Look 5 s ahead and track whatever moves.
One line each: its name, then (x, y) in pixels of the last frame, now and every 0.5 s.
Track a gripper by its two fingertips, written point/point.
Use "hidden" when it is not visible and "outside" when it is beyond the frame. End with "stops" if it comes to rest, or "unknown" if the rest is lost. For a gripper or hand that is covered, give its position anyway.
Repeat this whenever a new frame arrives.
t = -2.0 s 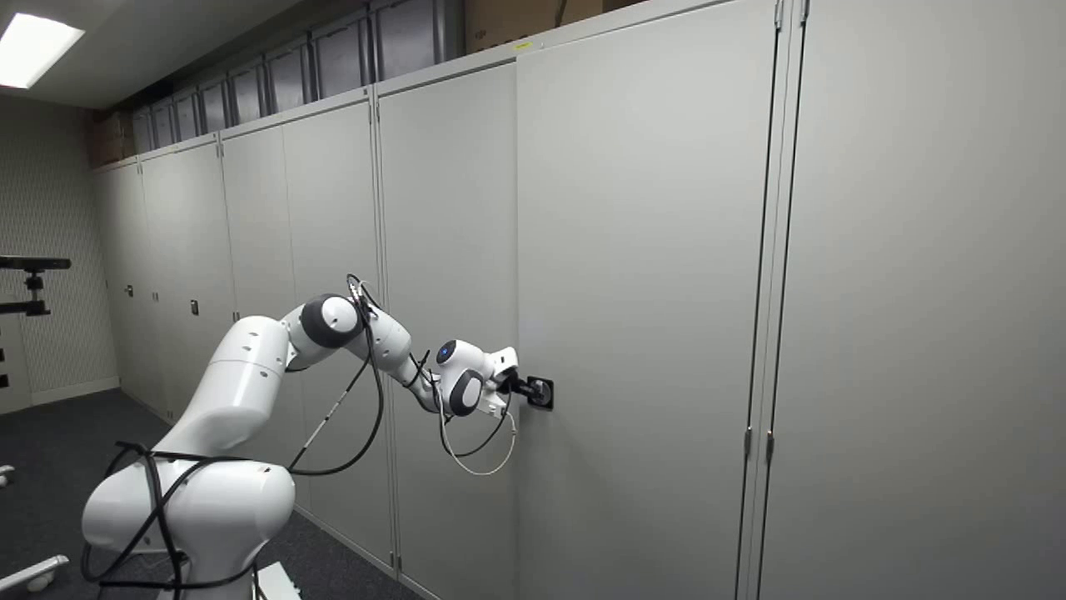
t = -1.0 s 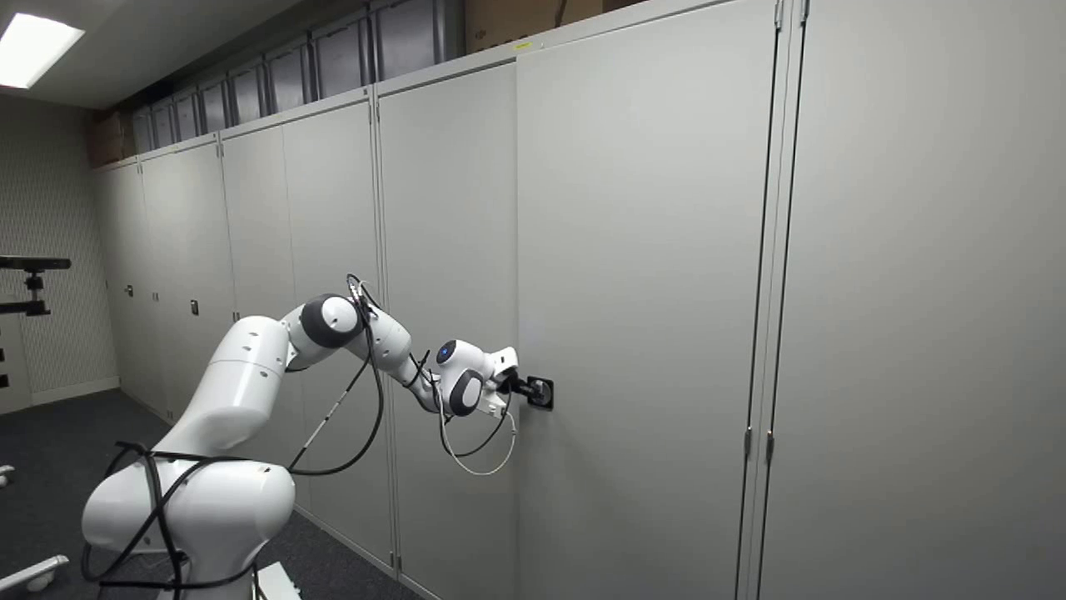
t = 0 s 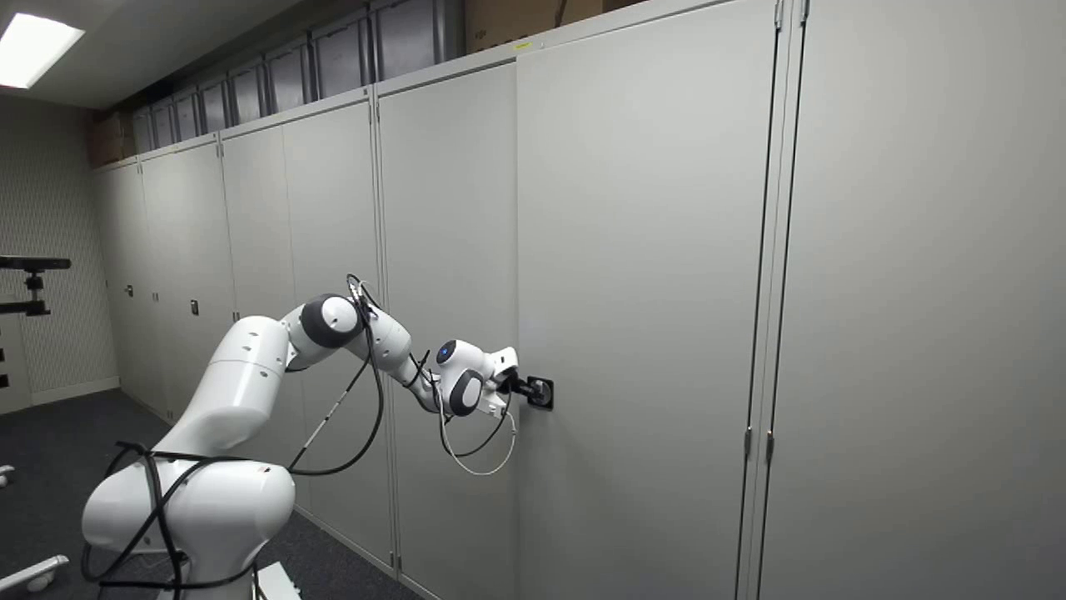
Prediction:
gripper: (543, 395)/(536, 393) (542, 395)/(535, 393) (542, 395)/(535, 393) (542, 395)/(534, 393) (540, 396)/(533, 394) (538, 397)/(531, 395) (537, 397)/(529, 395) (536, 398)/(528, 395) (534, 398)/(527, 396) (534, 361)/(526, 359) (528, 351)/(520, 349)

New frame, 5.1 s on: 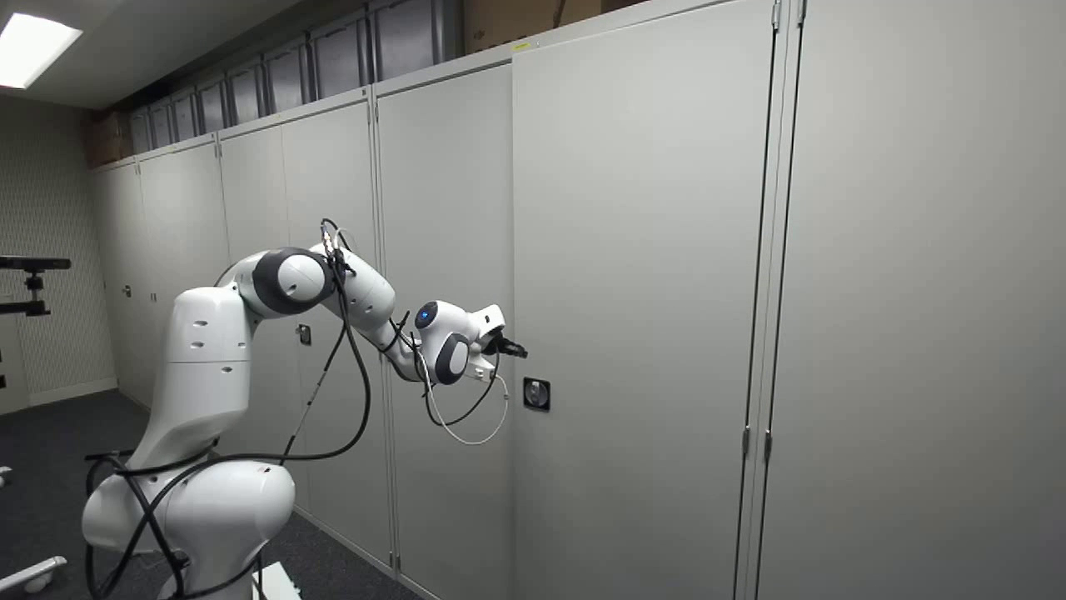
gripper: (527, 353)/(518, 351) (519, 372)/(511, 370) (516, 381)/(498, 378) (512, 376)/(492, 373) (509, 374)/(493, 370) (512, 374)/(500, 371) (515, 372)/(506, 368) (515, 375)/(509, 368) (515, 372)/(510, 364) stops

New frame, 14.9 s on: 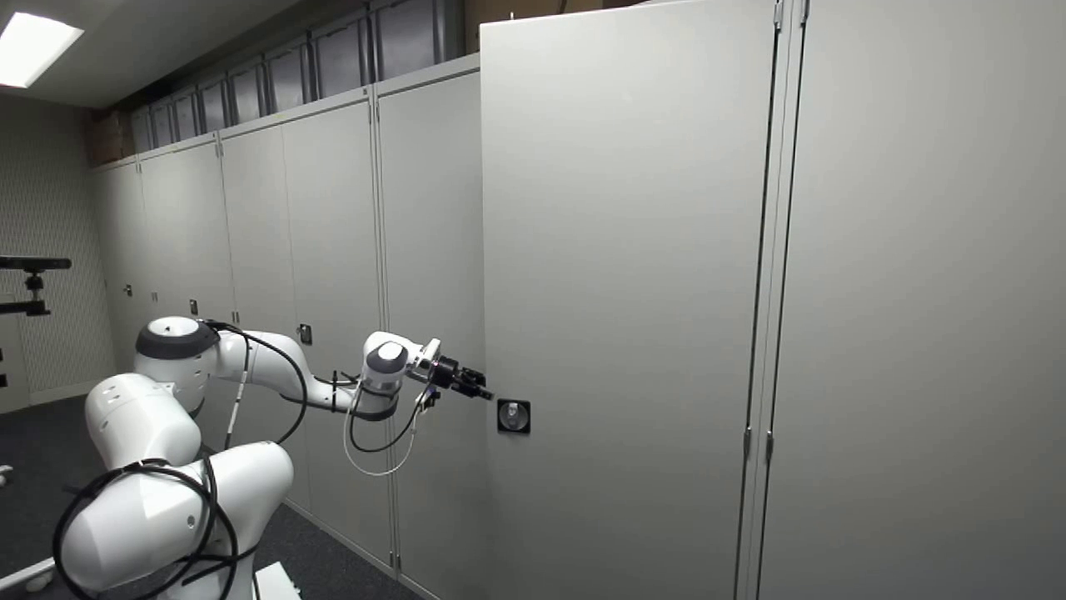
gripper: (494, 394)/(497, 385) (492, 397)/(496, 387) (490, 398)/(494, 388) (489, 400)/(493, 390) (487, 402)/(492, 391) (486, 403)/(492, 393) (485, 405)/(490, 394) (483, 408)/(489, 396) stops

